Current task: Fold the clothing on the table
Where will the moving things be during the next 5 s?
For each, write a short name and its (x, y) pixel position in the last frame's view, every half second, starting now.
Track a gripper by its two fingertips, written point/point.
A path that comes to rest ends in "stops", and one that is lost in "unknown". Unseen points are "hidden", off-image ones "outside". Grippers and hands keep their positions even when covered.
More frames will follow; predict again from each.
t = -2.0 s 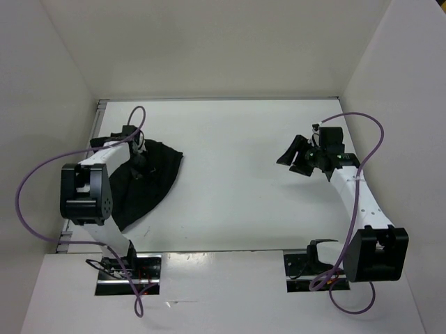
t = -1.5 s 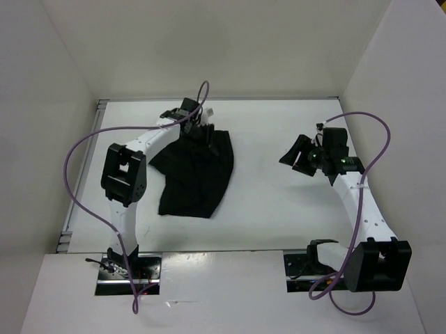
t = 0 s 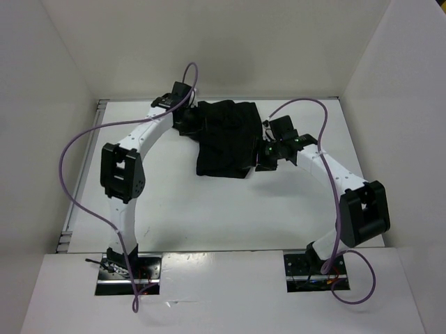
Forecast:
black pleated skirt: (224, 137) (224, 137) (224, 137) (224, 137) (228, 135) (245, 113) (265, 113) (233, 148) stops
robot's left gripper: (196, 136)/(210, 134) (193, 160)/(207, 157) (187, 163)/(200, 160) (184, 163)/(198, 159) (180, 167)/(193, 162) (179, 163)/(192, 158) (180, 163)/(193, 158) (162, 161)/(174, 155) (164, 155)/(176, 150) (166, 152)/(177, 148) (180, 154)/(180, 154)
robot's right gripper: (243, 167)/(254, 169) (237, 153)/(244, 153) (225, 157)/(235, 153) (227, 157)/(227, 157) (214, 123)/(214, 123) (258, 92)/(258, 92) (234, 79)/(234, 79) (192, 152)/(200, 149) (234, 172)/(243, 170) (240, 186)/(250, 186) (240, 188)/(250, 188)

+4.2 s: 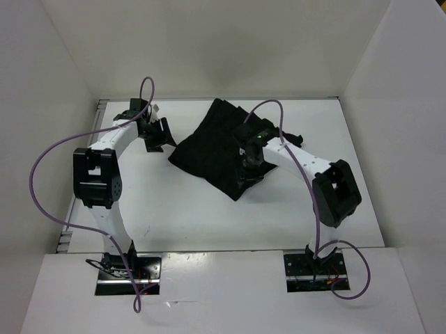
black pleated skirt: (233, 148) (233, 148) (235, 149) (234, 149) (230, 147) (224, 142) (221, 142) (218, 143) (217, 143) (218, 143) (220, 145)
robot's left gripper: (164, 150)/(176, 145) (173, 155)/(179, 153) (182, 158)/(182, 158) (185, 157)/(185, 157) (175, 160)/(175, 160) (176, 163)/(176, 163) (172, 164)/(172, 164) (172, 165)/(172, 165) (172, 166)/(172, 166) (172, 165)/(172, 165) (173, 171)/(173, 171)
robot's right gripper: (240, 186)/(250, 185) (240, 187)/(250, 187) (241, 191)/(253, 193) (242, 189)/(252, 192) (242, 189)/(251, 192) (262, 173)/(271, 176) (273, 171)/(281, 174) (253, 171)/(260, 175) (242, 174)/(246, 177) (252, 177)/(252, 177) (283, 170)/(283, 170)

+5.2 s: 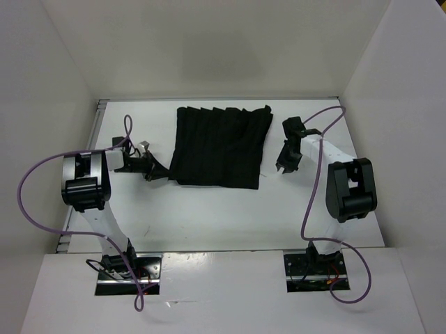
black pleated skirt: (220, 146) (218, 146) (217, 146) (219, 142) (225, 135) (230, 128) (238, 154) (229, 158) (222, 105) (230, 173) (240, 185)
robot's left gripper: (173, 174)/(173, 174) (172, 179)/(172, 179) (172, 179)/(172, 179) (171, 182)/(171, 182) (171, 174)/(171, 174) (166, 103)/(166, 103) (166, 132)/(166, 132) (175, 124)/(175, 124) (167, 101)/(167, 101) (172, 191)/(172, 191) (175, 172)/(175, 172)
robot's right gripper: (279, 170)/(282, 172) (259, 179)/(264, 182) (249, 184)/(251, 185) (263, 176)/(263, 176) (263, 172)/(263, 172) (281, 100)/(281, 100) (310, 120)/(310, 120) (283, 115)/(283, 115) (287, 96)/(287, 96) (278, 189)/(278, 189) (279, 190)/(279, 190)

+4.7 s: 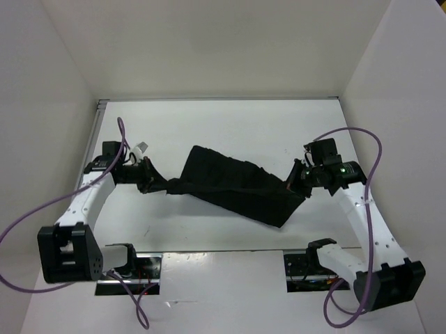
black pleated skirt: (238, 186) (242, 183) (245, 180) (246, 183) (245, 190) (244, 186) (234, 178) (224, 170) (215, 162) stops
robot's left gripper: (172, 186)/(172, 186) (176, 164)/(177, 163) (179, 165)/(180, 164) (177, 172)/(180, 170) (207, 155)/(207, 155) (200, 165)/(200, 165) (171, 156)/(171, 156) (161, 153)/(168, 147) (163, 197)/(171, 190) (168, 208)/(177, 202) (171, 206)/(178, 201)
robot's right gripper: (279, 192)/(279, 192) (284, 187)/(284, 187) (288, 180)/(288, 180) (293, 186)/(295, 187) (282, 189)/(282, 189) (270, 175)/(270, 175) (258, 150)/(258, 150) (258, 145)/(266, 149) (264, 179)/(273, 184) (266, 180)/(275, 185) (267, 189)/(276, 193)

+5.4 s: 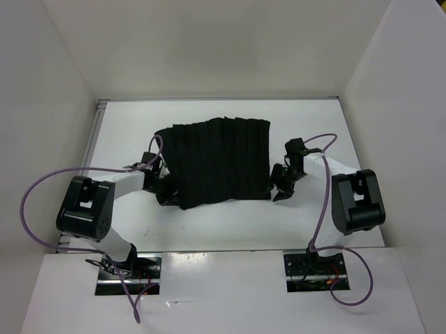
black pleated skirt: (217, 161) (217, 161) (217, 153) (219, 141) (222, 159) (224, 176) stops
robot's left gripper: (184, 204)/(184, 204) (184, 203)/(184, 203) (187, 200)/(187, 200) (187, 164)/(187, 164) (173, 179)/(173, 179) (180, 168)/(180, 168) (182, 156)/(185, 153) (180, 132)/(184, 128) (176, 159)/(180, 155) (180, 163)/(184, 160) (175, 161)/(180, 158)
robot's right gripper: (264, 195)/(272, 200) (267, 193)/(276, 198) (263, 191)/(263, 191) (263, 146)/(263, 146) (276, 183)/(276, 183) (272, 174)/(272, 174) (272, 177)/(272, 177) (277, 139)/(287, 149) (274, 151)/(286, 161) (269, 161)/(280, 170) (266, 163)/(277, 172)

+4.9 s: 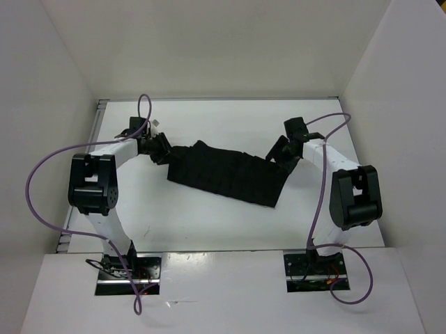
black pleated skirt: (227, 175) (227, 175) (229, 173) (223, 175) (219, 178) (217, 181) stops
robot's left gripper: (175, 161)/(180, 158) (181, 167)/(182, 166) (183, 160)/(183, 160) (175, 166)/(175, 166) (170, 184)/(170, 184) (170, 190)/(170, 190) (169, 191)/(169, 191) (167, 193)/(167, 193) (163, 198)/(169, 195) (160, 187)/(164, 185) (160, 194)/(160, 194)
robot's right gripper: (266, 163)/(277, 171) (264, 166)/(274, 174) (263, 175)/(272, 182) (261, 171)/(270, 178) (258, 164)/(266, 171) (256, 159)/(264, 166) (255, 153)/(263, 161) (266, 152)/(272, 162) (268, 153)/(274, 163) (241, 137)/(249, 143) (196, 169)/(202, 169)

